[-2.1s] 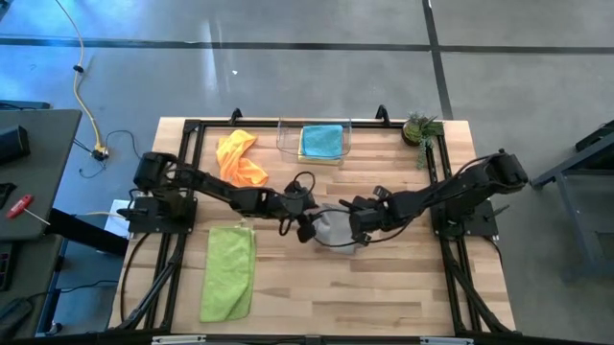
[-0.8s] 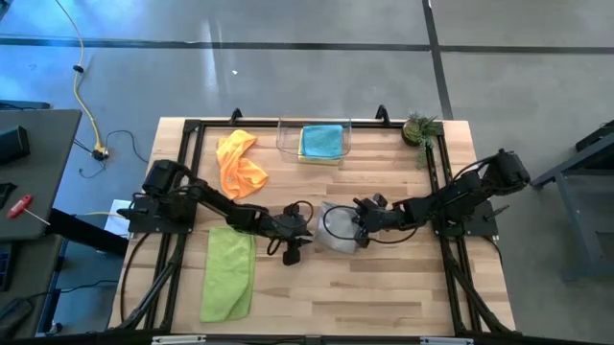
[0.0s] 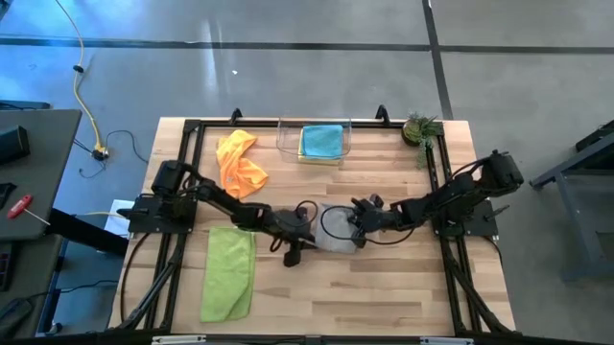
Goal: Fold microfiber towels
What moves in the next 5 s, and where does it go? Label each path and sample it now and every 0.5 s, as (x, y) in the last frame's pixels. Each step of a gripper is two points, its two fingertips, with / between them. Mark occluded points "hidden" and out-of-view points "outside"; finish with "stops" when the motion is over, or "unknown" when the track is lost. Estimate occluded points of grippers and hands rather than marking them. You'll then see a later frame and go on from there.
robot's left gripper: (317, 243)/(316, 248) (310, 242)/(310, 245) (315, 231)/(314, 238) (327, 220)/(327, 220) (325, 205)/(325, 205) (321, 224)/(321, 224) (319, 242)/(319, 242) (310, 224)/(310, 224) (312, 236)/(312, 236) (310, 226)/(310, 226) (317, 234)/(317, 234)
robot's right gripper: (349, 220)/(349, 220) (351, 219)/(351, 219) (346, 219)/(347, 217) (345, 234)/(345, 233) (347, 236)/(348, 236) (342, 223)/(342, 223) (337, 214)/(337, 214) (343, 213)/(343, 213) (358, 211)/(358, 211) (357, 227)/(357, 227) (349, 224)/(350, 221)

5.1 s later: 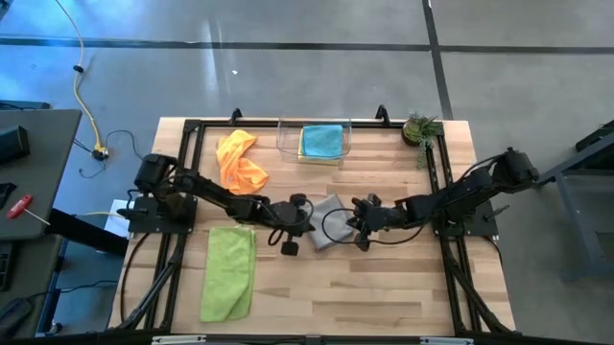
robot's left gripper: (315, 229)/(315, 229) (313, 212)/(313, 212) (311, 206)/(311, 206) (304, 215)/(305, 216) (312, 201)/(314, 211) (311, 204)/(312, 213) (314, 210)/(314, 210) (321, 206)/(321, 206) (321, 207)/(321, 207) (321, 205)/(321, 206) (300, 199)/(302, 209)
robot's right gripper: (347, 224)/(347, 223) (348, 235)/(348, 235) (346, 241)/(347, 236) (352, 214)/(356, 207) (347, 212)/(351, 202) (347, 212)/(350, 201) (347, 213)/(350, 202) (346, 216)/(347, 201) (342, 218)/(342, 203) (342, 215)/(342, 214) (338, 211)/(338, 210)

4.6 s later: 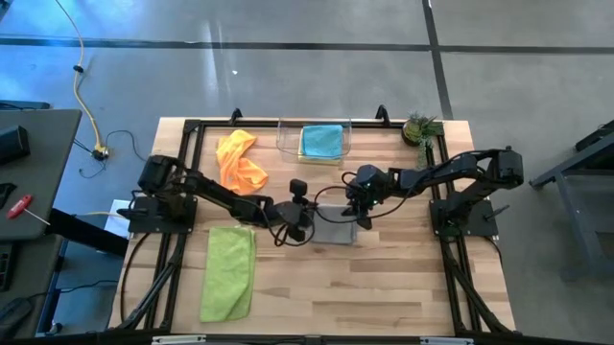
grey towel: (333, 224) (327, 216) (321, 207) (320, 207) (319, 205) (318, 199) (316, 186) (317, 144) (316, 142) (319, 140) (319, 138)
robot's left gripper: (318, 203)/(318, 206) (299, 201)/(301, 211) (304, 190)/(306, 199) (302, 182)/(302, 190) (309, 183)/(307, 191) (309, 187)/(308, 191) (310, 169)/(309, 170) (301, 128)/(301, 128) (298, 122)/(298, 122) stops
robot's right gripper: (342, 215)/(342, 214) (337, 210)/(337, 209) (330, 205)/(330, 205) (330, 205)/(330, 205) (328, 204)/(328, 204) (327, 202)/(327, 202) (326, 186)/(326, 186) (326, 137)/(326, 137) (325, 134)/(325, 134) (331, 130)/(331, 130) (331, 128)/(331, 128)

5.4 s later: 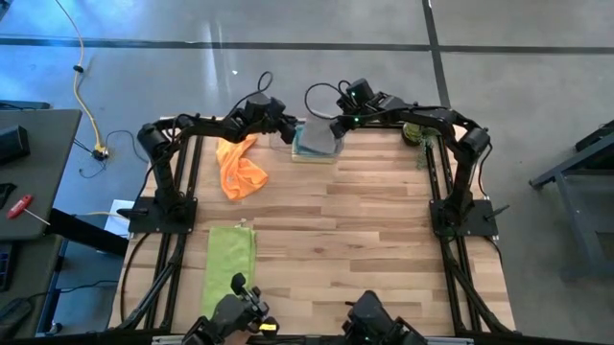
robot's left gripper: (295, 120)/(296, 121) (296, 111)/(299, 116) (290, 113)/(290, 114) (285, 113)/(285, 113) (285, 112)/(285, 112) (288, 116)/(288, 116) (289, 117)/(289, 117) (289, 117)/(289, 117) (286, 112)/(286, 112) (286, 113)/(286, 113) (290, 124)/(290, 124)
robot's right gripper: (333, 129)/(333, 129) (329, 129)/(329, 129) (318, 127)/(318, 127) (319, 135)/(319, 135) (323, 131)/(325, 128) (325, 125)/(329, 119) (321, 134)/(321, 134) (316, 130)/(316, 129) (317, 141)/(317, 141) (314, 139)/(314, 139) (334, 137)/(334, 137)

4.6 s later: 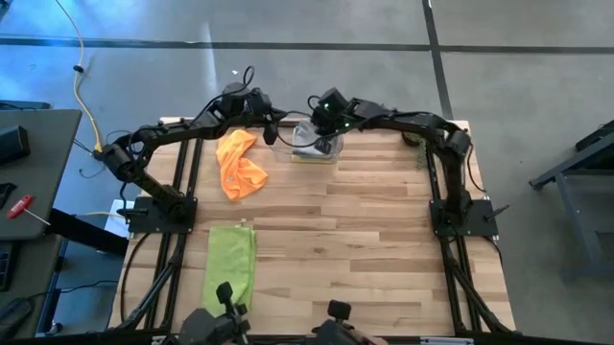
grey towel: (315, 139) (315, 139) (324, 142) (330, 143) (330, 143) (332, 140) stops
clear plastic bin: (306, 140) (306, 140) (318, 145) (322, 147) (322, 147) (323, 140) stops
yellow towel: (313, 145) (313, 145) (323, 148) (327, 149) (327, 149) (329, 146) stops
robot's left gripper: (287, 115)/(287, 115) (290, 124)/(290, 124) (302, 128)/(302, 128) (301, 153)/(301, 153) (302, 179)/(302, 179) (297, 152)/(297, 152) (291, 158)/(291, 158) (324, 136)/(324, 136) (322, 137)/(322, 137) (316, 137)/(316, 137) (312, 137)/(312, 137)
robot's right gripper: (315, 135)/(315, 135) (336, 136)/(336, 136) (346, 128)/(346, 128) (355, 126)/(355, 126) (359, 122)/(359, 122) (359, 122)/(359, 122) (357, 131)/(357, 131) (354, 121)/(354, 121) (354, 120)/(354, 120) (354, 120)/(354, 120) (361, 119)/(361, 119)

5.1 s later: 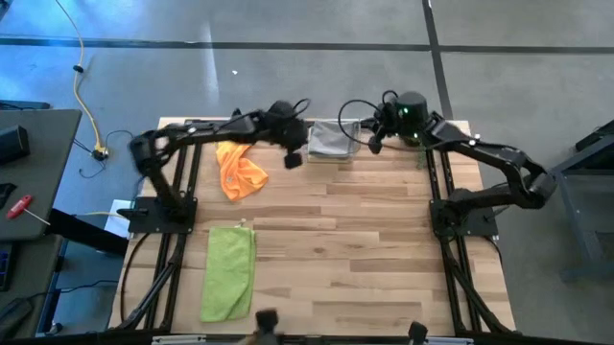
orange towel: (239, 166) (239, 166) (239, 166) (239, 166) (239, 166) (239, 166) (241, 167) (242, 168) (268, 191) (289, 207) (300, 214)
robot's left gripper: (308, 143)/(308, 143) (267, 176)/(267, 176) (255, 182)/(257, 189) (249, 173)/(251, 182) (249, 176)/(249, 176) (249, 175)/(249, 177) (246, 176)/(246, 185) (254, 179)/(254, 180) (284, 197)/(284, 197) (327, 227)/(327, 227) (330, 227)/(327, 234)
robot's right gripper: (360, 123)/(360, 123) (349, 146)/(349, 146) (341, 165)/(341, 165) (341, 165)/(341, 165) (341, 165)/(341, 165) (342, 166)/(342, 166) (341, 169)/(341, 169) (341, 171)/(341, 171) (341, 177)/(341, 177) (356, 187)/(356, 187) (358, 199)/(358, 199)

